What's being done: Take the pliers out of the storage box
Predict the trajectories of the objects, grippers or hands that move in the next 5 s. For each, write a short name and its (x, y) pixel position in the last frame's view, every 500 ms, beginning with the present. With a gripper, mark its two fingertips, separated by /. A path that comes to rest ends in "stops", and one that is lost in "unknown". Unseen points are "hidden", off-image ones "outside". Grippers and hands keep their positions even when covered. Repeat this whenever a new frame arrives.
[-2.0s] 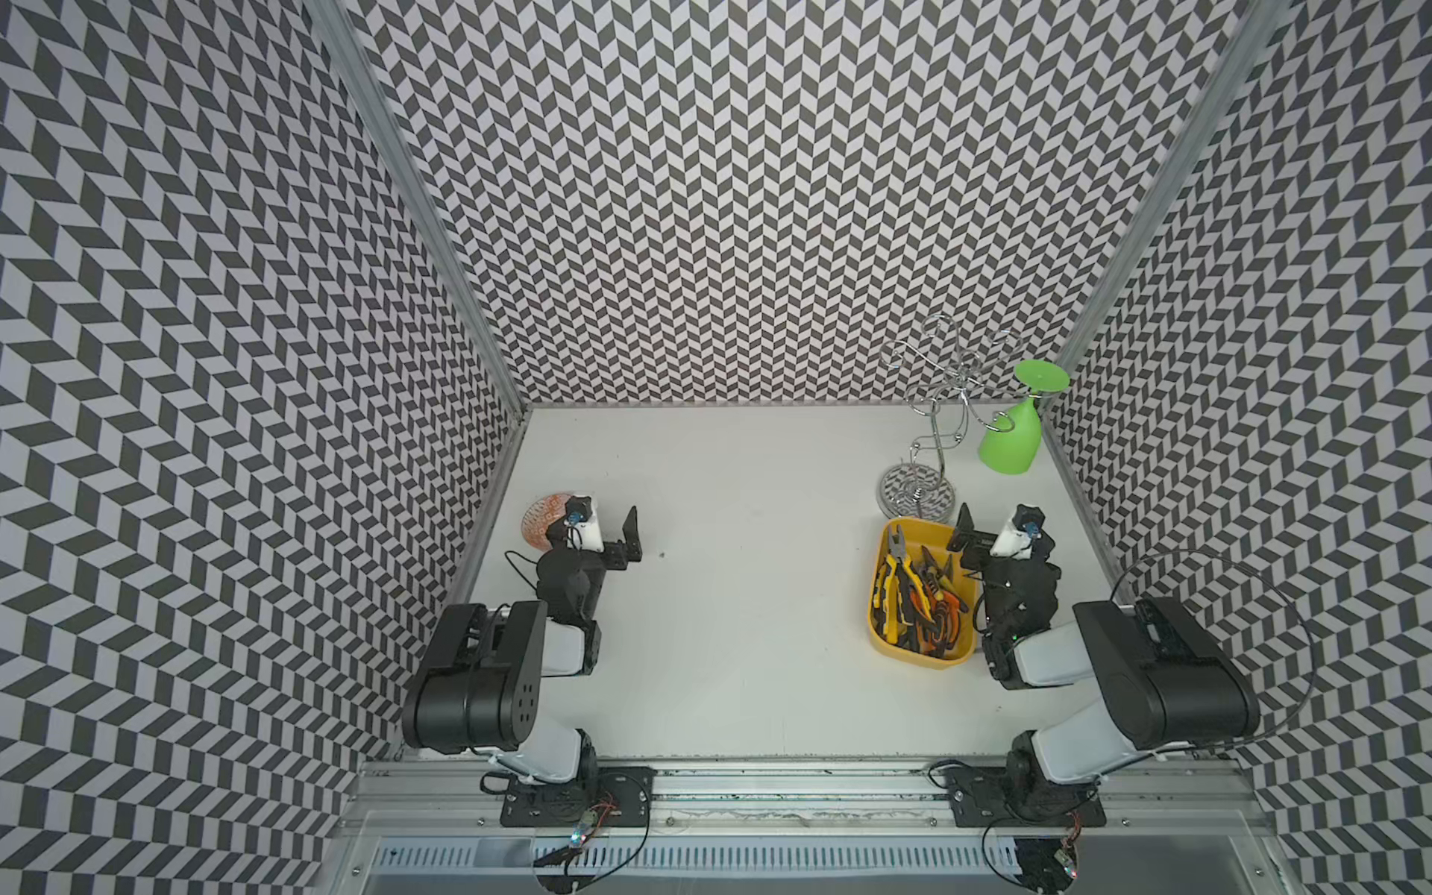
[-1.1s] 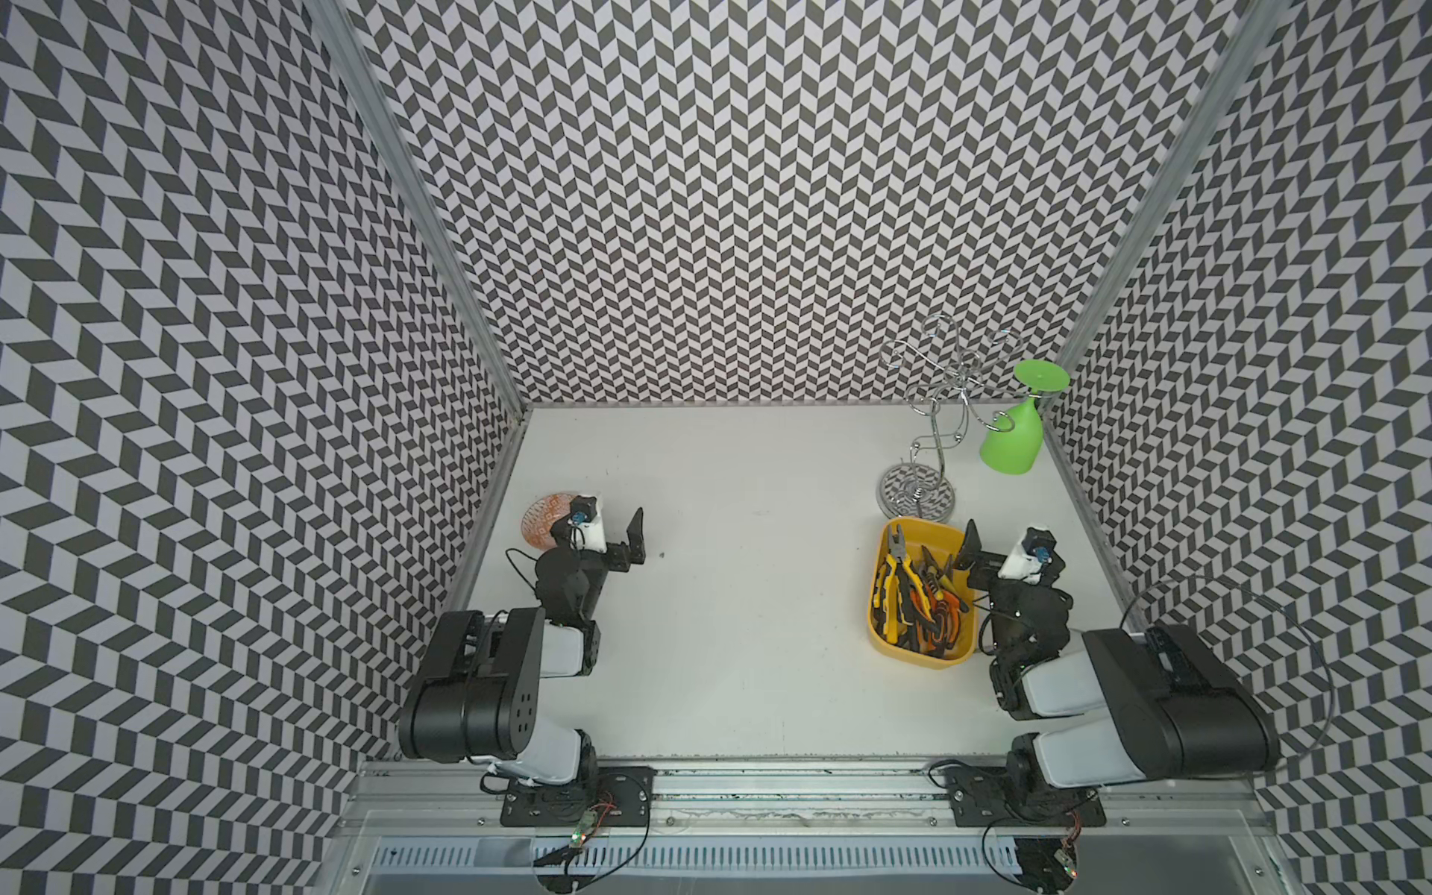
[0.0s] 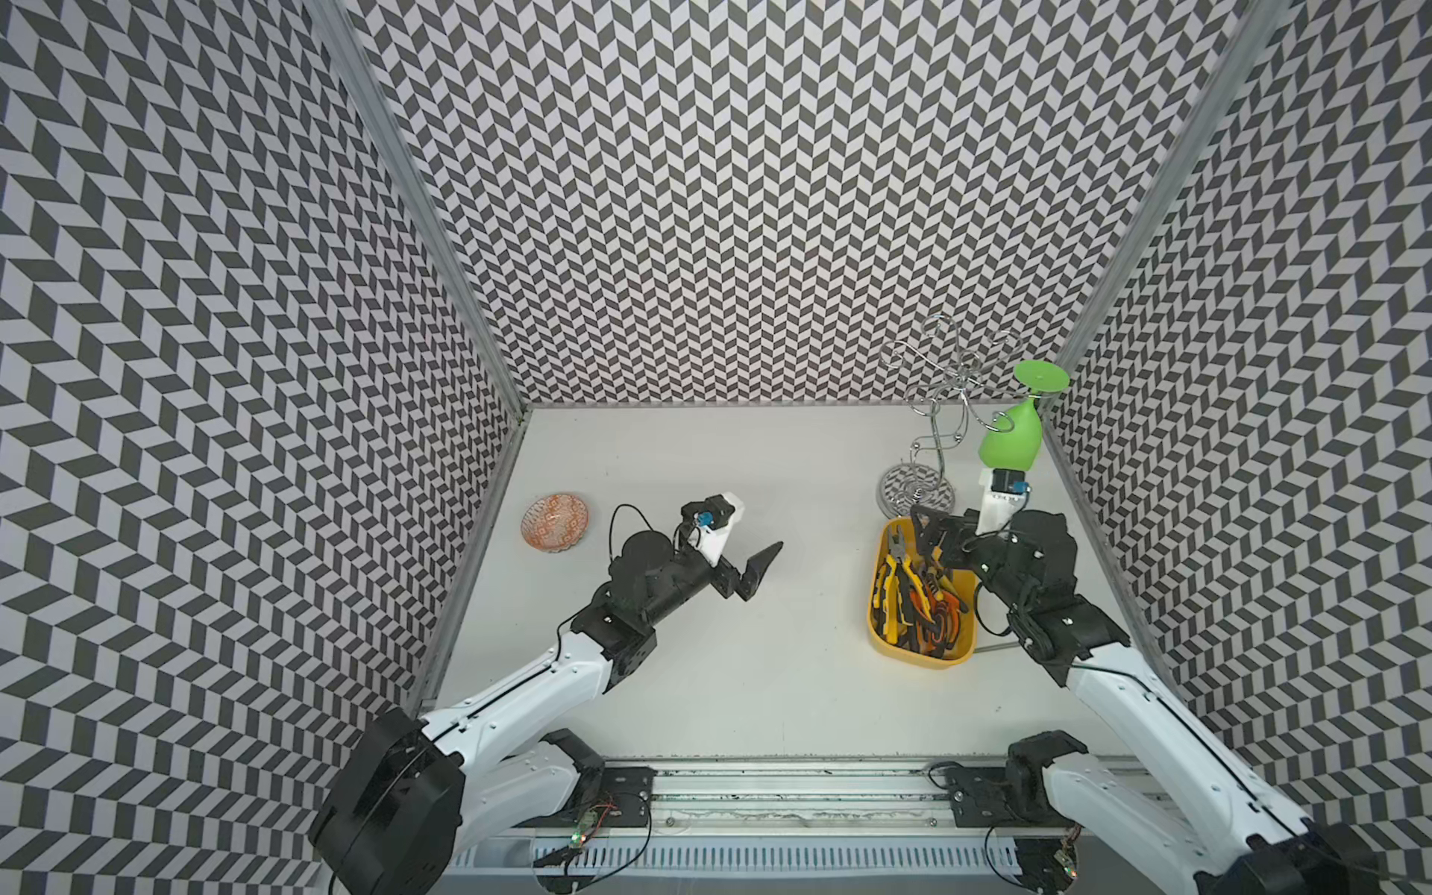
robot's left gripper: (735, 502)/(779, 543) (769, 532)/(797, 592) (773, 540)/(796, 603) (773, 541)/(796, 603) (777, 532)/(803, 592) (802, 502)/(837, 532) (849, 508)/(876, 520) (886, 501)/(906, 507) (909, 508)/(918, 510) stops
robot's right gripper: (912, 508)/(964, 512) (903, 545)/(933, 546) (905, 565)/(924, 565) (903, 566)/(914, 566) (914, 576)/(923, 576) (917, 570)/(925, 571) (913, 548)/(920, 548) (903, 542)/(910, 542) (902, 540)/(909, 539) (903, 540)/(910, 539) (897, 534)/(927, 531)

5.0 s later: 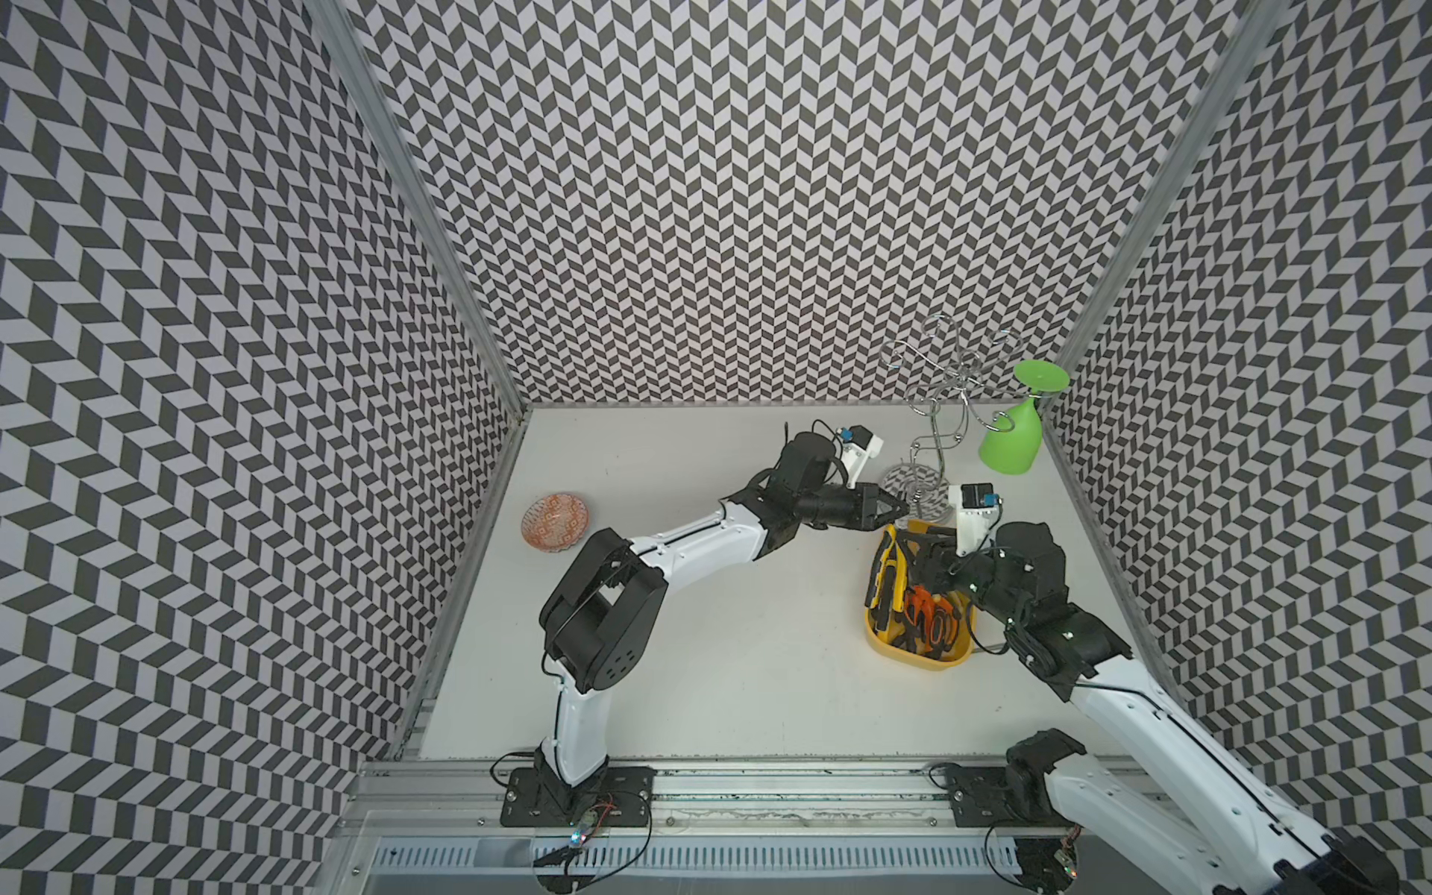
yellow-black combination pliers: (891, 557) (839, 537) (835, 524) (834, 519) stops
small yellow needle-nose pliers: hidden hidden hidden hidden hidden (938, 577) (938, 577) (938, 577) (936, 571) (932, 555) (917, 537)
robot's left gripper: (905, 509)/(909, 509) (846, 490)/(850, 488) (838, 485)/(842, 484) (839, 479)/(842, 477) (824, 484)/(831, 479) (809, 476)/(837, 467) (782, 493)/(816, 492) (798, 499)/(835, 521) (793, 497)/(831, 518) (797, 500)/(833, 510) (831, 495)/(855, 492)
robot's right gripper: (897, 534)/(927, 531) (881, 529)/(924, 513) (872, 534)/(914, 516) (869, 539)/(912, 522) (870, 537)/(915, 523) (887, 523)/(938, 521) (912, 543)/(951, 551) (919, 578)/(937, 583) (925, 580)/(934, 582) (927, 578)/(937, 579) (906, 558)/(915, 557)

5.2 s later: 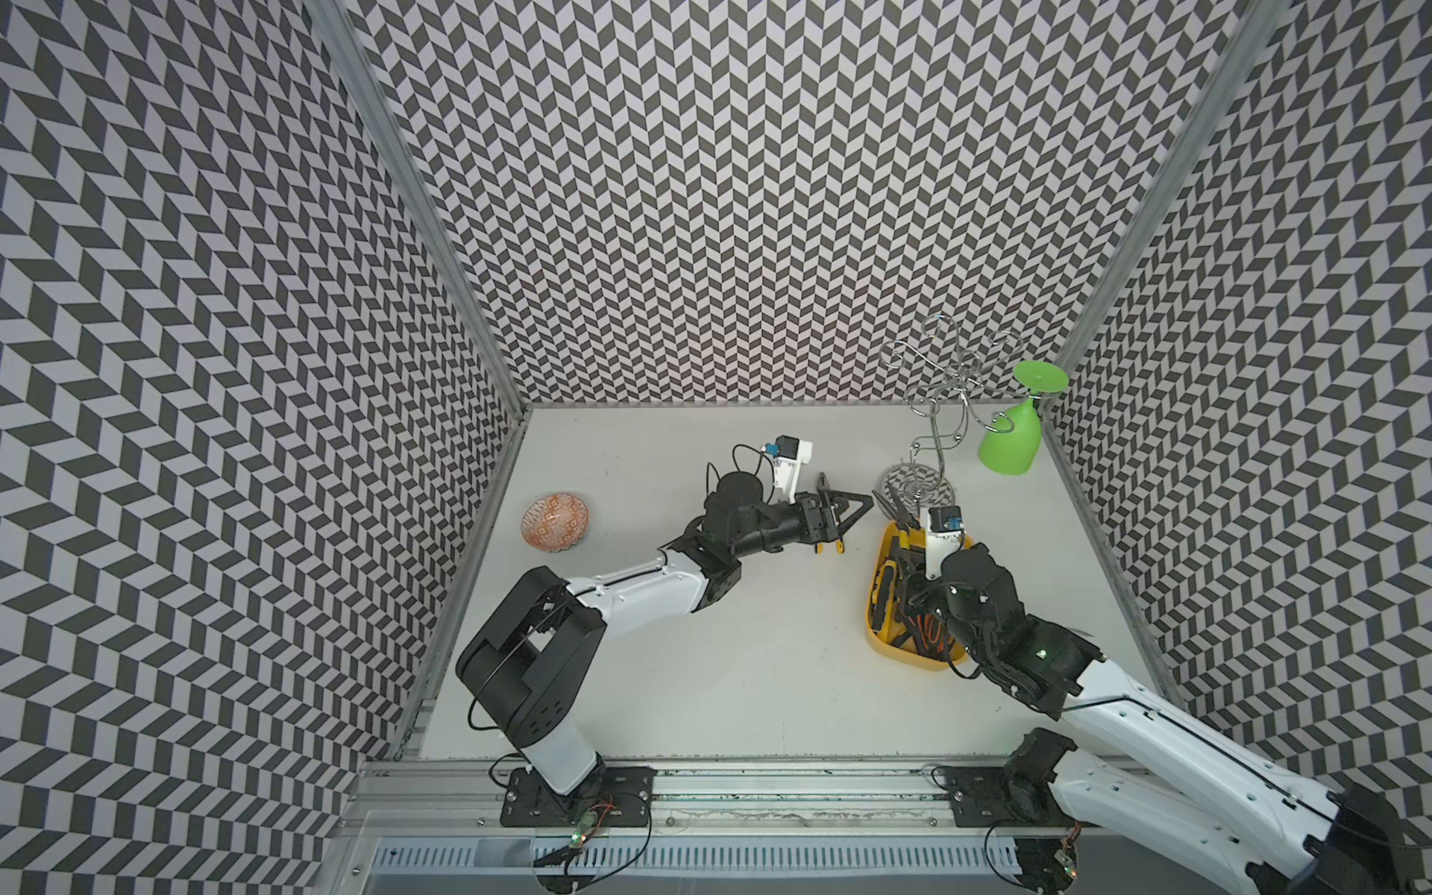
small yellow needle-nose pliers: (908, 530) (890, 511) (886, 504) (879, 501) (856, 495) (802, 491) (789, 500) stops
robot's left gripper: (848, 502)/(872, 501) (885, 503)/(898, 499) (890, 502)/(895, 500) (889, 499)/(892, 497) (855, 484)/(859, 483) (804, 480)/(808, 481) (790, 495)/(793, 494) (797, 494)/(800, 492) (795, 497)/(799, 494) (790, 495)/(804, 485) (765, 498)/(795, 490)
robot's right gripper: (898, 551)/(908, 550) (881, 538)/(890, 536) (881, 537)/(890, 534) (873, 538)/(894, 532) (848, 565)/(902, 537) (837, 570)/(889, 539) (840, 566)/(894, 539) (845, 564)/(901, 539) (848, 561)/(906, 538) (855, 554)/(915, 534) (893, 525)/(953, 529)

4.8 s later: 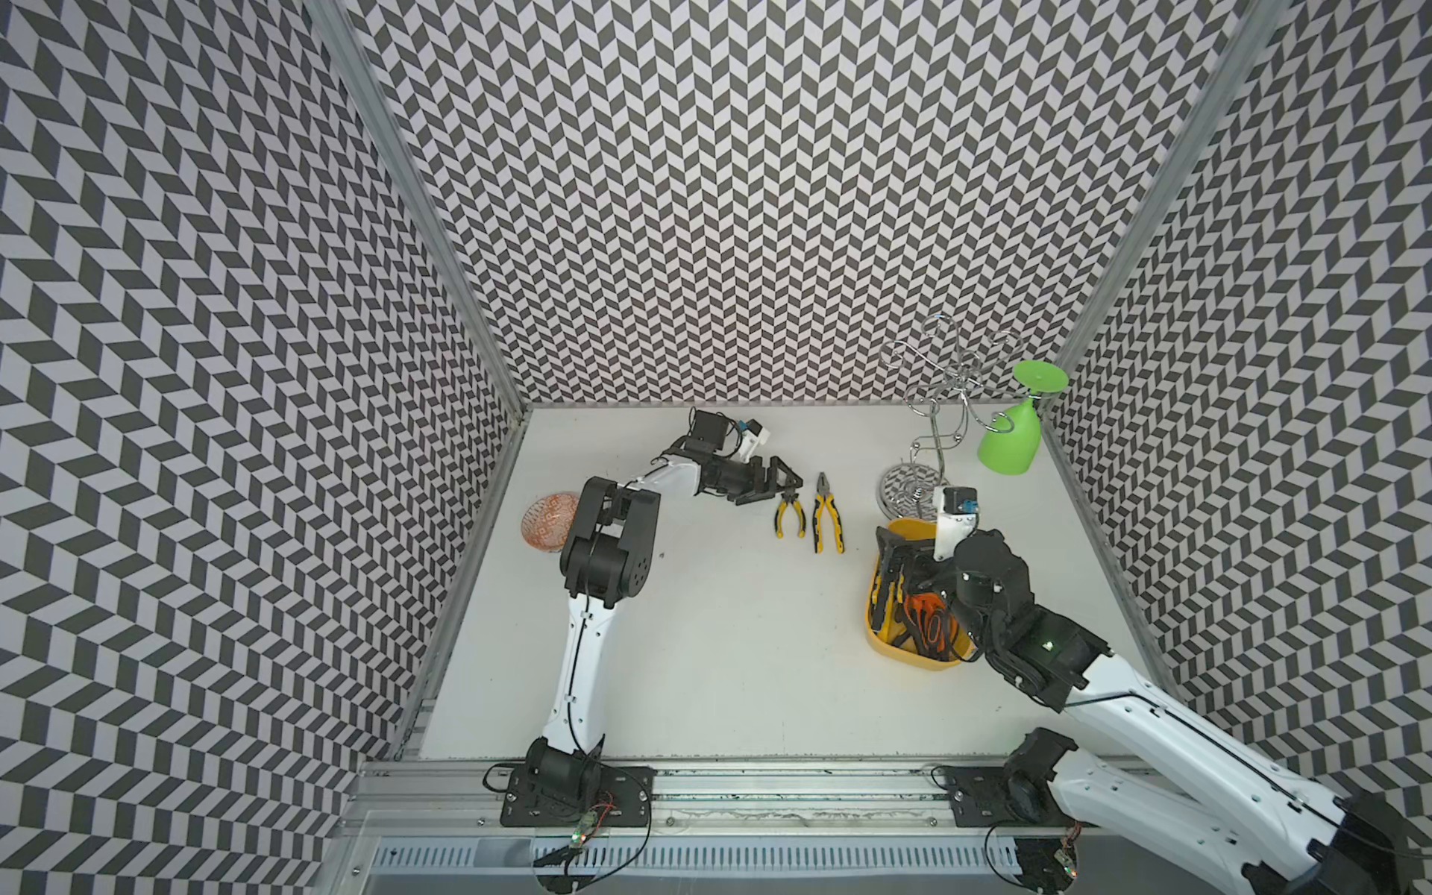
orange-handled pliers: (929, 611) (929, 611) (929, 611) (929, 611) (927, 606) (924, 591) (911, 546) (891, 533) (881, 523) (893, 518) (892, 514)
robot's left gripper: (775, 493)/(801, 483) (779, 473)/(813, 477) (797, 494)/(832, 525) (793, 495)/(829, 525) (793, 492)/(828, 520) (802, 490)/(837, 510) (836, 497)/(863, 507) (866, 493)/(883, 501) (890, 489)/(896, 491) stops
robot's right gripper: (880, 528)/(940, 525) (917, 541)/(969, 550) (919, 585)/(952, 591) (905, 609)/(925, 613) (923, 618)/(933, 620) (954, 599)/(964, 601) (924, 563)/(932, 563) (901, 543)/(907, 542) (892, 542)/(898, 541) stops

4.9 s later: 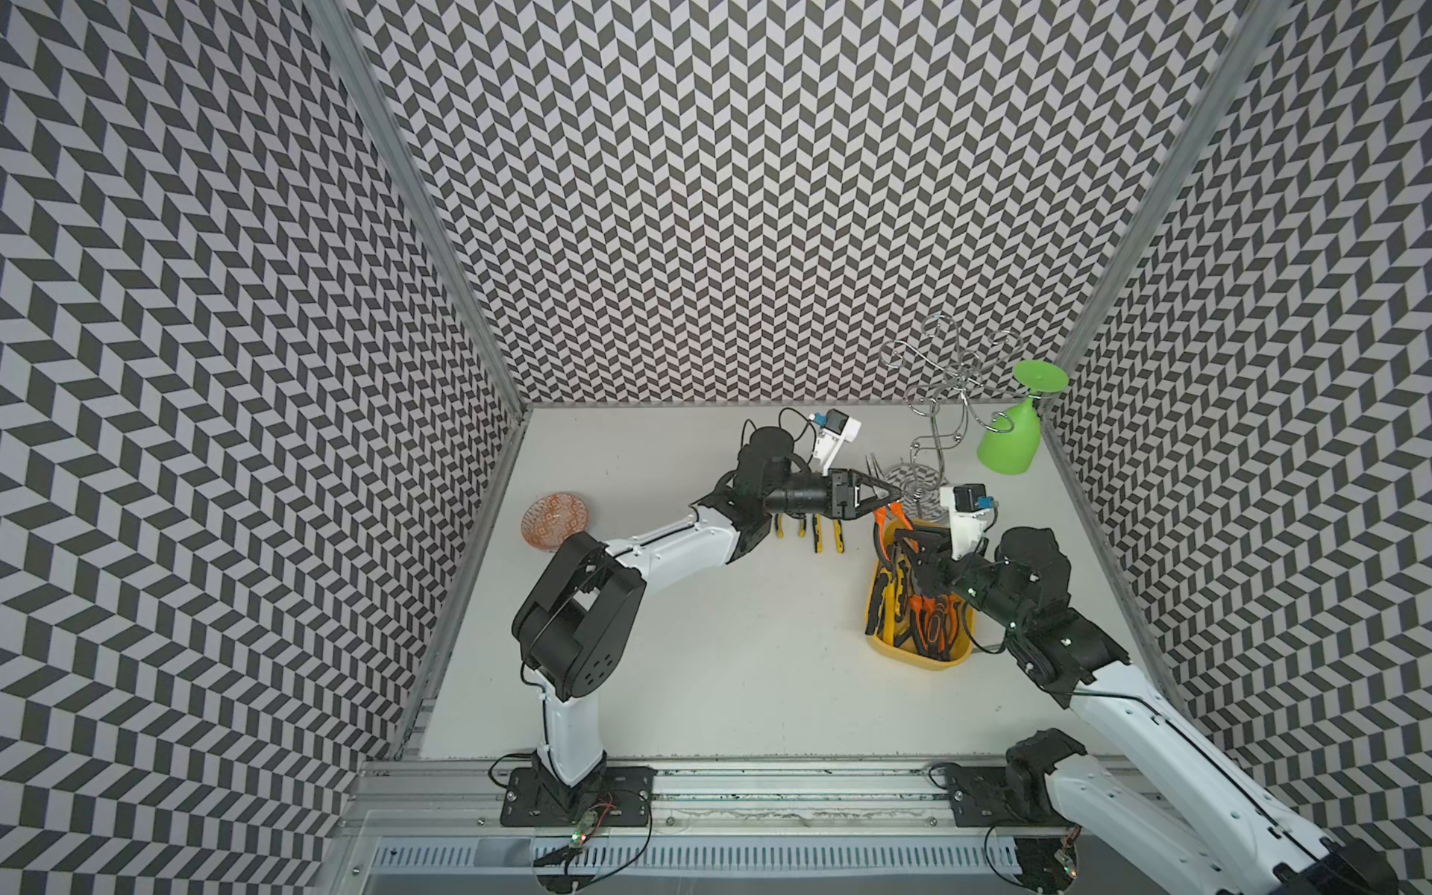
orange-handled pliers: (893, 515) (891, 513) (888, 511) (843, 499) (767, 501) (756, 504) stops
robot's left gripper: (891, 492)/(901, 494) (889, 490)/(899, 490) (890, 488)/(892, 488) (845, 475)/(848, 476) (769, 484)/(773, 483) (761, 489)/(763, 488) (758, 492)/(762, 489) (750, 492)/(766, 481) (740, 494)/(769, 481) (755, 474)/(792, 476) (792, 497)/(831, 538)
robot's right gripper: (895, 532)/(903, 529) (895, 531)/(904, 529) (894, 533)/(901, 531) (873, 542)/(913, 524) (835, 563)/(876, 534) (835, 563)/(875, 535) (836, 563)/(879, 537) (843, 561)/(888, 537) (862, 548)/(915, 536) (879, 555)/(930, 558) (904, 580)/(927, 584)

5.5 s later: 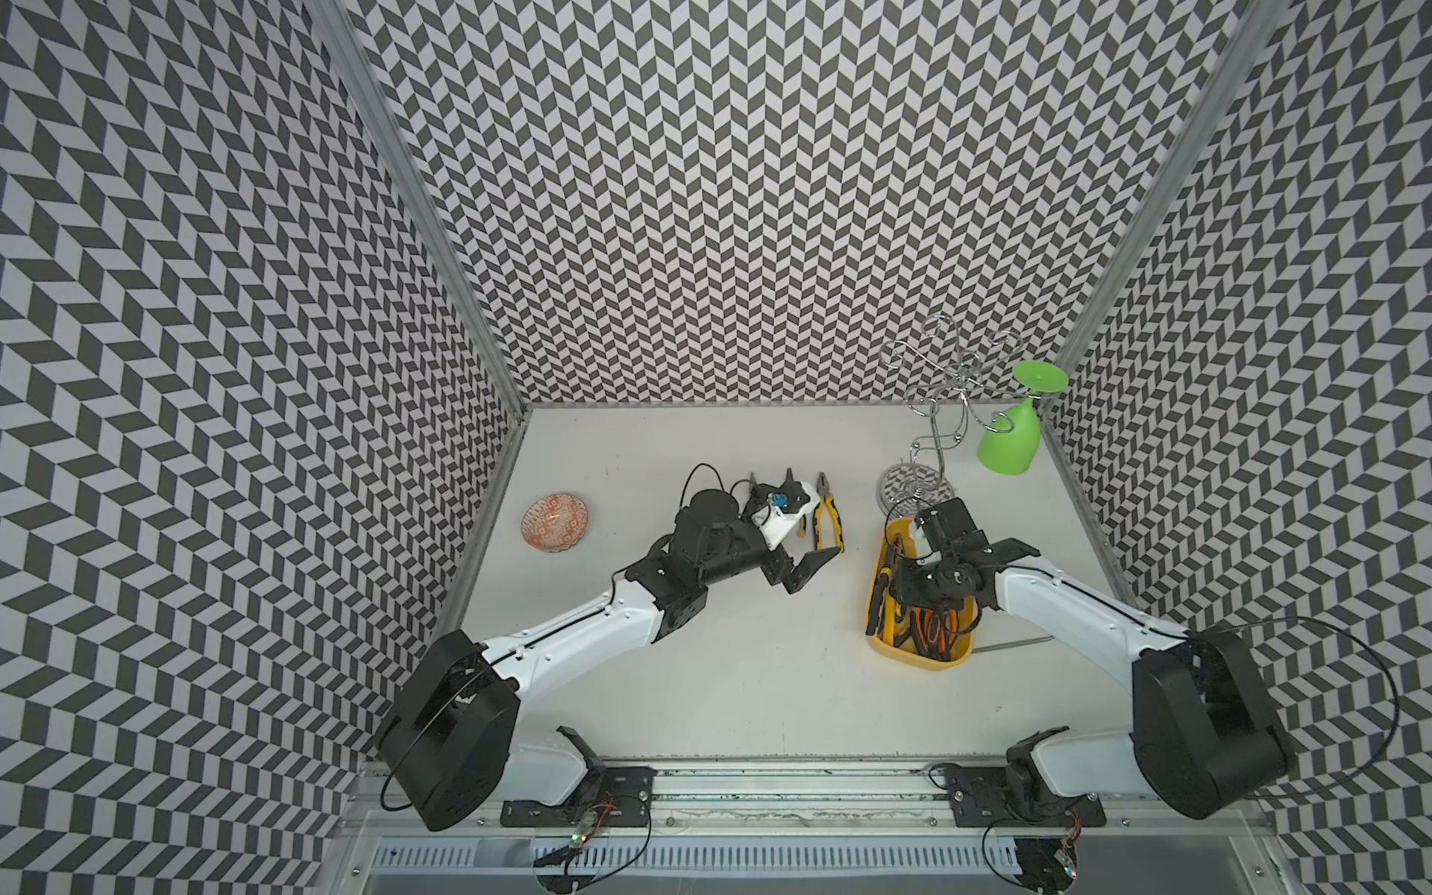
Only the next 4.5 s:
yellow-black long pliers: (888, 588) (899, 580) (908, 553) (900, 529) (894, 510) (895, 498) (885, 498) (832, 505) (761, 506) (720, 506)
robot's left gripper: (804, 498)/(838, 549) (808, 497)/(842, 549) (814, 496)/(848, 542) (846, 484)/(873, 508) (880, 489)/(893, 494) (895, 491)/(909, 495) (904, 489)/(910, 490) (856, 495)/(862, 496) (771, 505)/(777, 505) (726, 503)/(733, 501)
robot's right gripper: (893, 590)/(909, 593) (918, 584)/(928, 586) (927, 569)/(936, 570) (916, 546)/(925, 546) (905, 525)/(912, 524) (900, 519)/(907, 518) (900, 516)/(908, 515) (871, 527)/(908, 509) (810, 554)/(847, 509) (797, 560)/(832, 513)

